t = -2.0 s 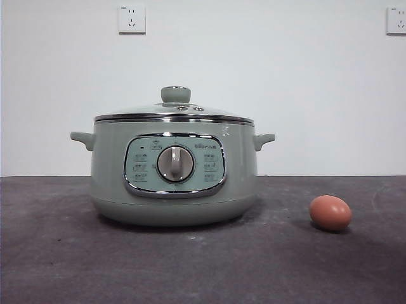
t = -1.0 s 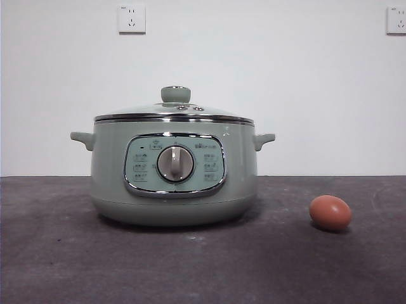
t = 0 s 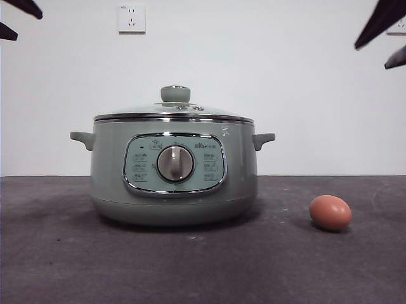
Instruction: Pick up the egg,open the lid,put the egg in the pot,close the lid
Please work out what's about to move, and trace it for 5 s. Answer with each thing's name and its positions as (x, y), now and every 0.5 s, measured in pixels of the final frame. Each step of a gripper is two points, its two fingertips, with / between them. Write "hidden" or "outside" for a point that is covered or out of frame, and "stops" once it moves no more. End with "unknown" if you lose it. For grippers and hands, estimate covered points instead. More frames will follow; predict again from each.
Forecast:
brown egg: (331, 213) (331, 213) (331, 213) (330, 213) (338, 175) (363, 103) (369, 97) (375, 98) (376, 98) (336, 46) (214, 60)
glass pot lid with green knob: (174, 109) (174, 109) (174, 109) (174, 109) (174, 109) (174, 109) (174, 109) (174, 109) (174, 109) (136, 10) hidden
left gripper: (16, 37)/(41, 16) (33, 3)/(56, 1) (37, 8)/(60, 0) (35, 13)/(59, 0) (61, 4)/(85, 1) (133, 34)/(161, 18) (162, 81)/(191, 71) (160, 99)/(196, 89) (162, 101)/(191, 98) outside outside
right gripper: (356, 47)/(386, 67) (290, 115)/(342, 128) (296, 205)/(348, 209) (307, 215)/(346, 212) (314, 175)/(353, 173) (335, 102)/(380, 101) (342, 98)/(387, 95) (348, 99)/(393, 97) (348, 99)/(394, 97) (313, 43)/(356, 47) (196, 59)/(227, 66)

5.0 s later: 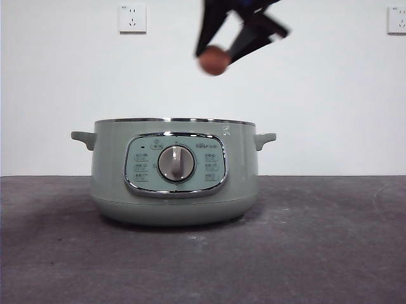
glass pot lid with green knob: hidden hidden hidden hidden (149, 45) (173, 99) (174, 106) stops
left gripper: outside outside outside outside (137, 27)/(168, 23) (162, 86)/(192, 83) (162, 97)/(192, 94) (161, 99)/(191, 96) (155, 93)/(191, 88) outside outside
right gripper: (197, 55)/(228, 63) (169, 141)/(198, 145) (166, 157)/(204, 158) (220, 49)/(266, 54) outside outside outside outside outside outside outside

